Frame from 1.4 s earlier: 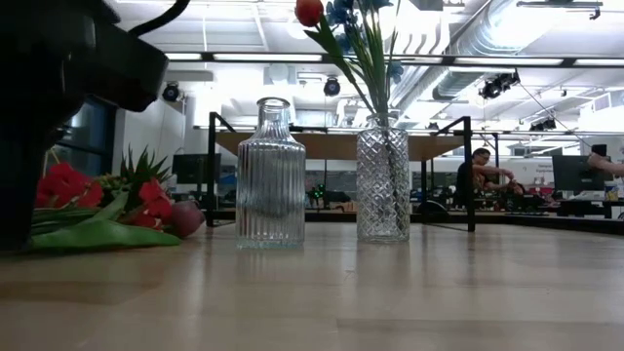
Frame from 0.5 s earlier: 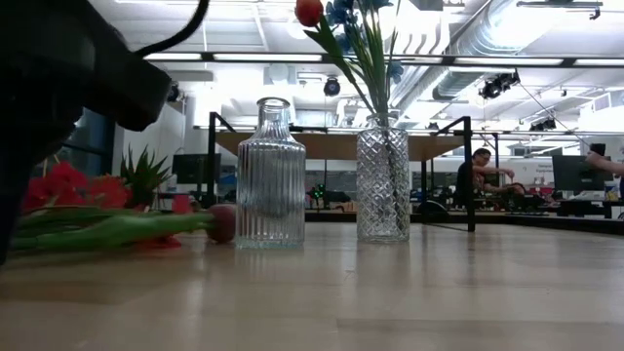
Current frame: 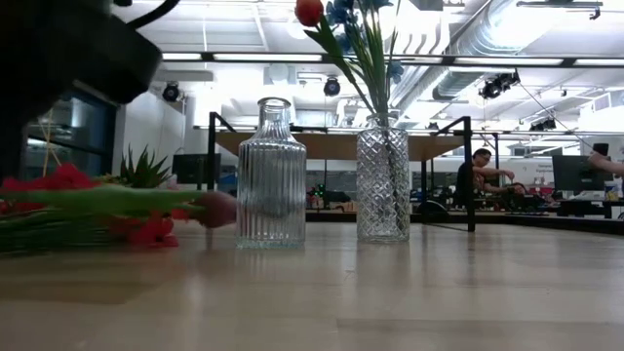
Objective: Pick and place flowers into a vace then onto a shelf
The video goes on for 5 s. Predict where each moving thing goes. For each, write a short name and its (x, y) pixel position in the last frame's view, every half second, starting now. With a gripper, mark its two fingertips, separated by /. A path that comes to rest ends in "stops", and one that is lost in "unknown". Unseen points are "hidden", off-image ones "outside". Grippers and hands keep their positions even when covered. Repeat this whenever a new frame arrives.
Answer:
pink tulip with green leaves: (113, 203) (121, 139) (129, 76) hidden hidden hidden hidden hidden hidden hidden hidden
robot's left gripper: outside (25, 143)/(30, 140) (80, 74)/(85, 71) outside outside outside outside outside outside outside outside

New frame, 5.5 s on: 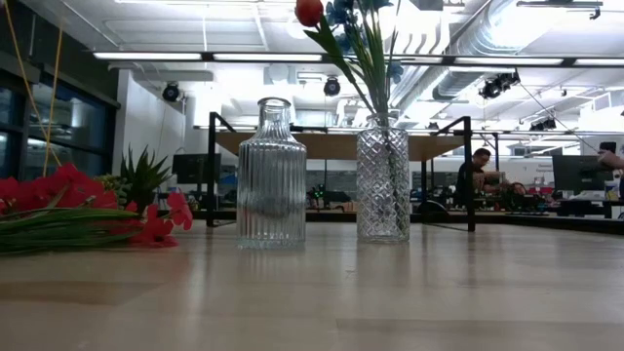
pink tulip with green leaves: hidden hidden hidden hidden (264, 5) (264, 12) (264, 19) (266, 25) (267, 30) (269, 37) (275, 44)
robot's left gripper: outside outside outside outside outside outside outside outside (278, 3)/(281, 1) (285, 10)/(288, 8) (279, 25)/(289, 17)

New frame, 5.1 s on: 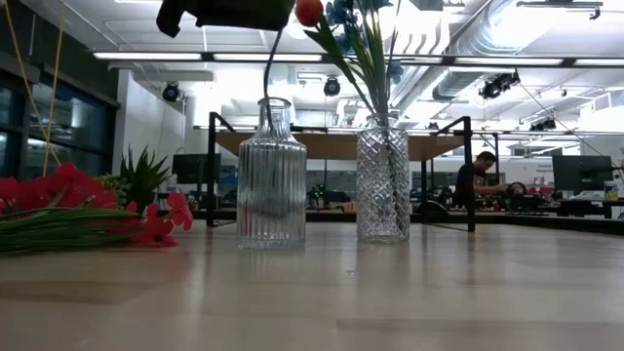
pink tulip with green leaves: (276, 45) (306, 63) stops
robot's left gripper: (279, 26)/(289, 18) (282, 28)/(292, 19) (279, 30)/(289, 22) (267, 48)/(276, 42) (245, 59)/(254, 53) (282, 48)/(291, 40) (289, 29)/(297, 17) (299, 14)/outside (251, 17)/outside (13, 83)/(12, 55) (8, 160)/(18, 148)

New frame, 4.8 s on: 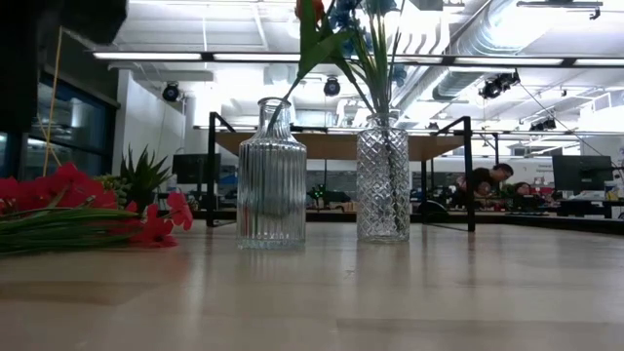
red flower sprig: (88, 223) (88, 223) (88, 223) (88, 223) (88, 223) (88, 223) (90, 219) (102, 196) (114, 173) (123, 128) (160, 42)
robot's left gripper: (15, 137)/(22, 121) outside outside outside outside outside outside outside outside outside (46, 3)/outside

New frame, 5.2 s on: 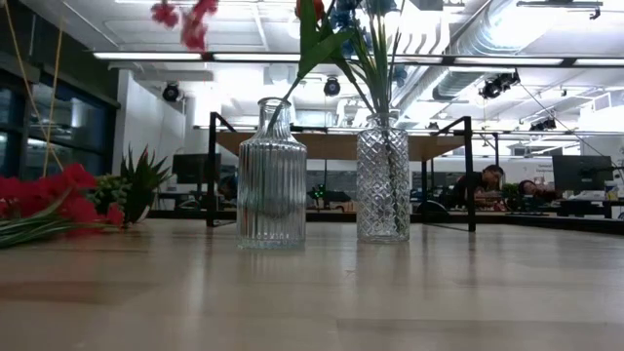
red flower sprig: (175, 8) hidden hidden hidden hidden hidden hidden hidden hidden hidden (246, 4)

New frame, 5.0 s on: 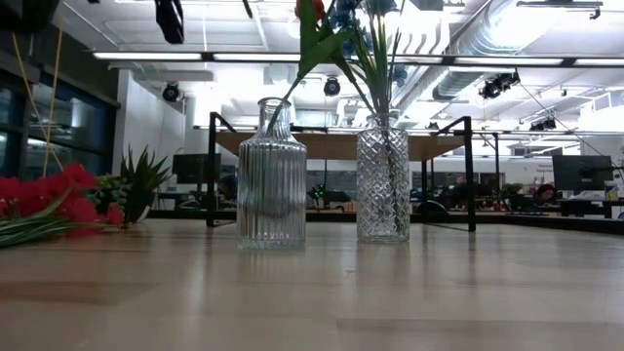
pink tulip with green leaves: (308, 64) (308, 64) (308, 64) (308, 64) (308, 64) (309, 64) (310, 62) (310, 62) (307, 58) (298, 52) (298, 52)
red flower sprig: (246, 4) (243, 9) (250, 16) (253, 20) (258, 25) (264, 30) (273, 36) (273, 39) (272, 44) (268, 52) (268, 52)
robot's left gripper: outside outside (255, 0)/outside (258, 18)/(257, 10) (264, 24)/(264, 17) (279, 42)/(279, 36) (283, 52)/(283, 44) (283, 54)/(282, 40) (282, 56)/(281, 43) (276, 64)/(274, 46) (276, 77)/(272, 34)

